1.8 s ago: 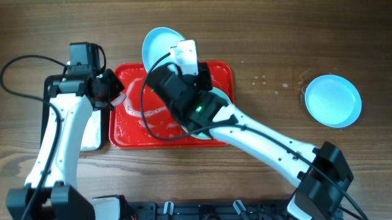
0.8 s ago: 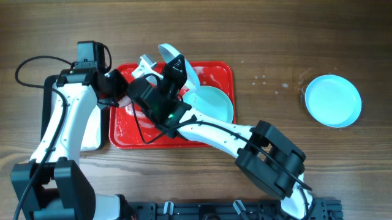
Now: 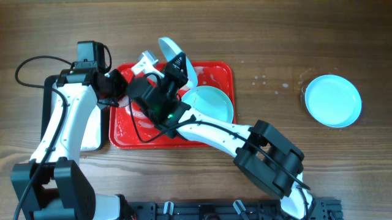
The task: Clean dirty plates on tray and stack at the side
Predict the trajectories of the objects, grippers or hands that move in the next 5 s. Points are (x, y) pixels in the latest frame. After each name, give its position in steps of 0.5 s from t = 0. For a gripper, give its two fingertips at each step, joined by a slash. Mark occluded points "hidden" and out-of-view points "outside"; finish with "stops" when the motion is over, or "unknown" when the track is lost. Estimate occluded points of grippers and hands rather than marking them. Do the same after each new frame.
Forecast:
light blue plate: (178, 63) (175, 59) (179, 39) (212, 29) (286, 53) (337, 91) (336, 99) (333, 101) stops
mint green plate: (205, 112) (205, 112) (205, 112) (205, 112) (205, 112) (205, 112) (205, 112) (205, 112) (205, 112) (205, 112) (195, 108)
robot's right gripper: (183, 54)/(183, 54) (183, 51)/(184, 51) (202, 40)/(202, 40) (236, 13)/(237, 13) (334, 60)/(334, 60) (364, 111)/(364, 111) (356, 115)/(360, 126) (337, 81)/(346, 93) (217, 98)/(243, 101) (217, 121)/(228, 127) (213, 122)/(222, 127)

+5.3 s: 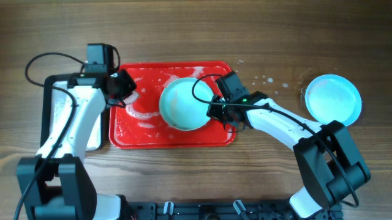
mint green plate: (187, 104) (184, 105) (183, 104) (182, 104) (183, 112) (182, 114) (178, 109) (176, 99) (176, 93) stops
pink sponge: (129, 97) (135, 111) (147, 111) (160, 98) (166, 117) (169, 130) (170, 125) (164, 113) (170, 105) (179, 98) (170, 91)
robot's left gripper: (129, 89)/(129, 89) (134, 106)/(134, 106) (151, 104)/(151, 104) (164, 90)/(164, 90) (171, 104)/(171, 104) (174, 127)/(174, 127) (174, 121)/(174, 121) (163, 114)/(163, 114) (170, 86)/(170, 86) (185, 92)/(185, 92) (163, 89)/(163, 89)
robot's right gripper: (211, 113)/(212, 113) (211, 109)/(211, 109) (210, 107)/(210, 108) (209, 107)/(209, 107) (209, 107)/(209, 107) (208, 107)/(208, 107) (197, 100)/(203, 103) (198, 106)/(199, 106) stops

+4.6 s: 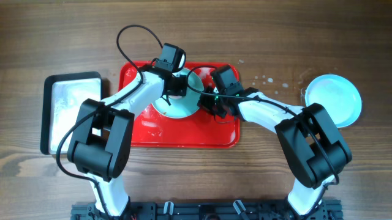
mint green plate: (176, 92) (174, 95) (173, 97) (171, 102) (175, 94) (177, 89) (169, 90) (149, 87) stops
pink sponge: (176, 94) (168, 90) (161, 87) (157, 99) (172, 93) (181, 88) (165, 79) (130, 66) (123, 69) (115, 74) (116, 75)
robot's left gripper: (177, 85)/(177, 85) (156, 97)/(156, 97) (169, 81)/(169, 81) (157, 96)/(158, 96) (153, 95)/(153, 95) (197, 86)/(197, 86) (168, 76)/(168, 76) (121, 61)/(121, 61) (119, 63)/(119, 63) (111, 63)/(111, 63) (112, 64)/(112, 64)
robot's right gripper: (199, 105)/(200, 105) (197, 106)/(198, 106) (197, 107)/(197, 107) (196, 108)/(196, 108) (194, 109)/(195, 109) (197, 106)/(198, 106) (197, 105)/(197, 105) (196, 108)/(196, 108) (192, 99)/(193, 99) (162, 84)/(180, 85) (163, 88)/(173, 87)

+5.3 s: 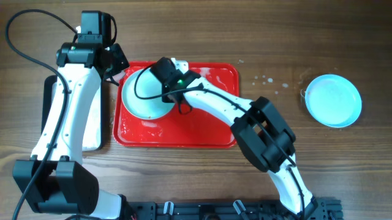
mint green plate: (149, 94) (157, 97) (159, 97) (158, 97) (157, 97) (158, 97) (157, 98) (156, 100) stops
pink sponge: (116, 75) (139, 90) (140, 87) (134, 78) (128, 68) (137, 81) (144, 101) (137, 104) (138, 96) (140, 97) (136, 99)
robot's left gripper: (113, 65)/(113, 65) (137, 80)/(137, 80) (150, 94)/(150, 94) (142, 86)/(142, 86) (131, 74)/(131, 74) (144, 84)/(144, 84) (149, 89)/(149, 89) (136, 112)/(136, 112) (141, 83)/(141, 83) (152, 97)/(152, 97) (137, 94)/(137, 94)
robot's right gripper: (176, 93)/(177, 93) (186, 102)/(187, 102) (186, 102)/(186, 102) (185, 102)/(185, 102) (184, 102)/(184, 102) (185, 102)/(185, 102) (184, 102)/(185, 102) (182, 103)/(182, 104) stops

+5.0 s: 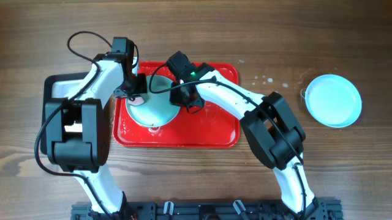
mint green plate: (153, 101) (148, 102) (148, 103) (152, 105) (238, 84) (308, 70) (318, 85) (327, 100) (333, 109) stops
pink sponge: (135, 100) (129, 100) hidden (107, 106) (101, 104) (96, 102) (91, 102) (85, 102) (81, 102) hidden hidden
robot's left gripper: (136, 94)/(137, 94) (124, 96)/(124, 96) (105, 90)/(105, 90) (105, 98)/(105, 98) (118, 96)/(118, 96) (89, 92)/(89, 92) (80, 92)/(80, 92) (81, 95)/(81, 95) (71, 102)/(75, 98) (65, 109)/(89, 89) (64, 88)/(92, 67)
robot's right gripper: (180, 103)/(181, 103) (174, 104)/(174, 104) (176, 106)/(176, 106) (180, 105)/(180, 105) (241, 76)/(241, 76) (345, 96)/(345, 96) (349, 122)/(349, 122) (338, 106)/(349, 132) (356, 91)/(372, 118) (343, 91)/(360, 113) (325, 98)/(356, 106)

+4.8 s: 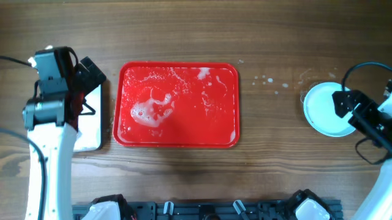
robot's left gripper: (63, 89)/(92, 68) (64, 88)/(92, 67) (64, 88)/(92, 67) (64, 88)/(92, 67) (64, 88)/(92, 67) (64, 88)/(92, 67) (60, 98)/(94, 79) (75, 115)/(103, 105) (90, 120)/(116, 111) stops
robot's right gripper: (336, 94)/(360, 110) (293, 118)/(325, 119) (304, 100)/(342, 95) (271, 107)/(303, 98) (268, 116)/(299, 110) stops

